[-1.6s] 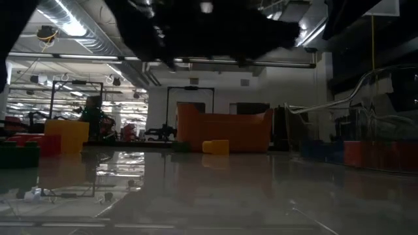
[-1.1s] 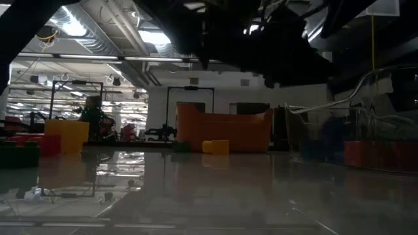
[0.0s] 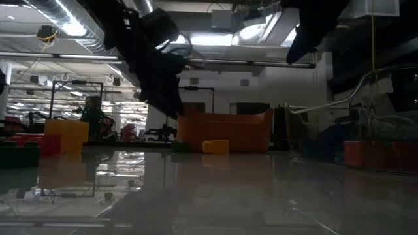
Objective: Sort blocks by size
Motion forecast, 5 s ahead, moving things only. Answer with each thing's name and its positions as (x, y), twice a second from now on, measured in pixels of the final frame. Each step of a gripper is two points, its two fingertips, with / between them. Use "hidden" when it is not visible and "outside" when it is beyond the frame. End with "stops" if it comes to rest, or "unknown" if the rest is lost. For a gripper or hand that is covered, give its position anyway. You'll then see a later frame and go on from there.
small green block: (181, 147) (180, 147) (180, 147) (192, 134) (222, 103) (252, 71) (307, 134) (304, 137) stops
orange plastic bin: (225, 131) (225, 131) (225, 131) (225, 131) (225, 131) (225, 131) (225, 131) (225, 131) (212, 131) stops
robot's left gripper: (176, 118)/(182, 116) (171, 126)/(181, 124) (178, 144)/(187, 143) (173, 149)/(182, 150) (183, 146)/(186, 145) (251, 79)/(254, 73) (309, 80)/(319, 73) (254, 99)/(261, 95) (210, 134)/(216, 134) (227, 114)/(232, 113) (207, 99)/(210, 97)
robot's right gripper: (290, 53)/(290, 59) (289, 56)/(289, 60) (289, 55)/(288, 60) (289, 56)/(288, 60) (294, 56)/(292, 62) (294, 51)/(292, 57) (290, 38)/(289, 45) (279, 38)/(280, 49) (251, 60)/(258, 69) (248, 80)/(256, 86) (245, 91)/(251, 95)

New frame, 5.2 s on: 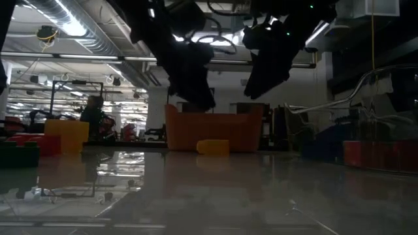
small yellow block: (213, 147) (213, 147) (207, 147) (192, 147) (178, 146) (178, 146) (178, 146) (175, 146) (178, 145) (189, 143) (200, 138)
robot's left gripper: (208, 110)/(212, 107) (230, 131)/(235, 132) (214, 143)/(218, 146) (197, 140)/(198, 146) (186, 137)/(186, 145) (185, 128)/(186, 136) (180, 131)/(183, 138) (169, 137)/(170, 144) (170, 138)/(170, 139) (207, 114)/(207, 114) (223, 86)/(223, 86)
robot's right gripper: (246, 90)/(252, 94) (256, 95)/(260, 98) (261, 98)/(264, 100) (263, 99)/(266, 101) (264, 100)/(267, 101) (264, 100)/(267, 101) (264, 100)/(267, 101) (279, 72)/(281, 76) (316, 23)/(316, 34) (331, 49)/(330, 60) (330, 56)/(326, 68)

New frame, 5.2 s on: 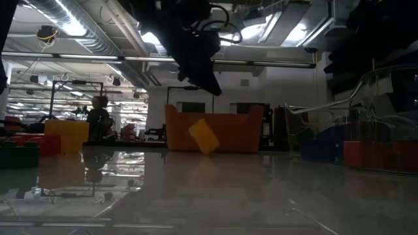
small yellow block: (204, 136) (192, 143) (183, 148) (183, 147) (186, 142) (196, 124) (207, 106) (216, 92) hidden hidden hidden
robot's left gripper: (219, 94)/(219, 94) (199, 106)/(198, 107) (188, 121)/(186, 124) (188, 131)/(186, 134) (187, 145)/(184, 149) (188, 144)/(186, 147) (222, 107)/(222, 109) (213, 88)/(217, 94) (171, 88)/(173, 92) (99, 92)/(105, 95) (72, 111)/(80, 117)
robot's right gripper: (331, 56)/(326, 68) (331, 56)/(327, 69) (331, 56)/(327, 69) (331, 56)/(327, 69) (331, 57)/(327, 69) (331, 57)/(327, 69) (331, 57)/(327, 69) (331, 57)/(327, 69) (334, 61)/(329, 73) stops

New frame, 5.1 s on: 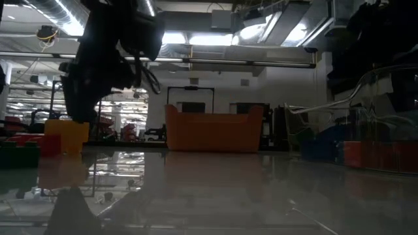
large yellow block: (66, 136) (67, 136) (85, 137) hidden hidden hidden hidden hidden hidden hidden hidden
red block: (35, 145) (35, 145) (35, 145) (35, 145) (35, 145) (35, 145) (35, 145) (34, 145) (38, 146) (103, 128) (152, 108)
robot's left gripper: (71, 114)/(78, 120) (61, 129)/(68, 137) (85, 141)/(88, 144) (150, 132)/(155, 130) (215, 81)/(220, 78) (200, 86)/(207, 82) (88, 88)/(83, 82) (52, 122)/(36, 120) (49, 145)/(32, 147) (82, 140)/(80, 139) (182, 84)/(182, 84)

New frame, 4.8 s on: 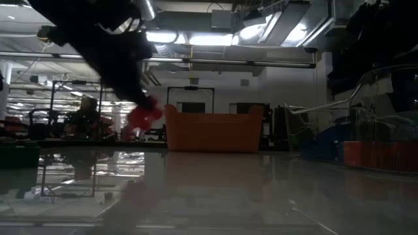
red block: (144, 116) (162, 95) (173, 83) hidden hidden hidden hidden hidden hidden hidden hidden
dark green block: (18, 155) (18, 155) (18, 155) (18, 155) (18, 155) (18, 155) (18, 155) (82, 132) (146, 108) (191, 73) (195, 60)
robot's left gripper: (149, 111)/(149, 111) (183, 70)/(183, 70) (180, 82)/(183, 80) (186, 75)/(188, 71) (112, 76)/(100, 65) (85, 96)/(59, 91) (53, 136)/outside (44, 164)/outside (145, 119)/(133, 119) (197, 83)/(195, 72) (200, 71)/(199, 56)
robot's right gripper: (335, 63)/(330, 75) (335, 63)/(330, 74) (335, 63)/(330, 74) (335, 63)/(330, 74) (335, 63)/(330, 74) (322, 33)/(318, 50) (319, 21)/(315, 40) (319, 21)/(315, 40) (296, 35)/(293, 49) (254, 40)/(250, 44) (219, 34)/(211, 37)

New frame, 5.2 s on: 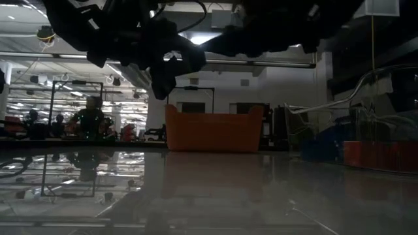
dark green block: (194, 57) (193, 56) (193, 55) (192, 55) (192, 55) (191, 54) (191, 53) (194, 51) (197, 48) (197, 47) (197, 51)
robot's left gripper: (199, 68)/(197, 52) (199, 67)/(196, 50) (199, 66)/(196, 49) (199, 66)/(196, 49) (200, 67)/(198, 52) (200, 67)/(198, 51) (199, 64)/(197, 47) (206, 55)/(204, 37) (207, 59)/(206, 42) (205, 58)/(204, 40) (207, 67)/(207, 47)
robot's right gripper: (210, 37)/(201, 40) (205, 29)/(193, 31) (199, 46)/(189, 45) (194, 43)/(187, 43) (193, 43)/(189, 43) (193, 42)/(189, 42) (192, 37)/(187, 37) (192, 32)/(186, 33) (194, 33)/(189, 34) (195, 33)/(189, 34) (197, 39)/(191, 40)

